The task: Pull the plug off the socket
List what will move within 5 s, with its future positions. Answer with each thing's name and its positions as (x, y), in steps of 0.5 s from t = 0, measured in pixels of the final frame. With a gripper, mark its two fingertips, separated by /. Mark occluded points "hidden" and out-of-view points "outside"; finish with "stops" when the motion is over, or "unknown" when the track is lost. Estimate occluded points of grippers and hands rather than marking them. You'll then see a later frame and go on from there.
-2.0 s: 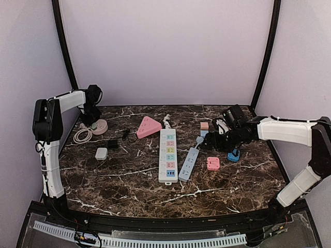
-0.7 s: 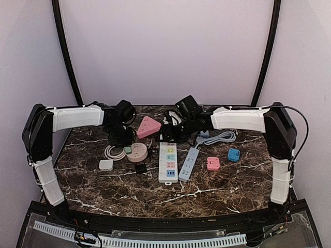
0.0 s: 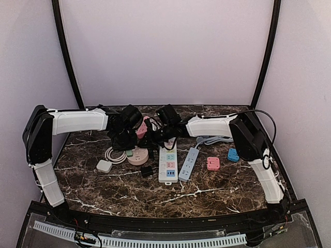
robot's right gripper: (138, 147)/(140, 147) (135, 157)/(135, 157) (134, 156)/(134, 156) (132, 156)/(132, 156) (132, 156)/(132, 156) (131, 155)/(131, 155) (131, 154)/(131, 154) (131, 152)/(131, 152) stops

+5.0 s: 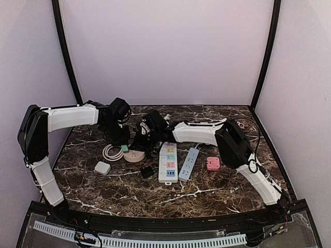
small green plug: (125, 148) (126, 149) (129, 145) (130, 131) (115, 117) (124, 109) (127, 123) (126, 128) stops
robot's left gripper: (124, 145)/(129, 144) (125, 146)/(131, 146) (128, 142)/(133, 142) (127, 131)/(133, 129) (110, 114)/(114, 111) (123, 109)/(126, 106) (124, 124)/(127, 121) (119, 130)/(128, 123) (114, 121)/(129, 113) (98, 121)/(116, 116) (81, 124)/(100, 123)
robot's right gripper: (131, 151)/(131, 151) (132, 151)/(132, 151) (133, 151)/(133, 151) (133, 151)/(133, 151) (139, 140)/(143, 140) (168, 127)/(179, 129) (181, 135)/(194, 137) (187, 138)/(200, 139) (190, 132)/(207, 134) (209, 123)/(227, 127) (228, 124)/(247, 125)

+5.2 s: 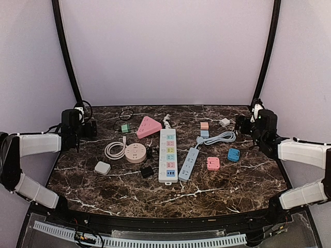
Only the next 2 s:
robot's right gripper: (237, 116)/(255, 119) (247, 123)/(265, 124) (244, 123)/(261, 122) stops

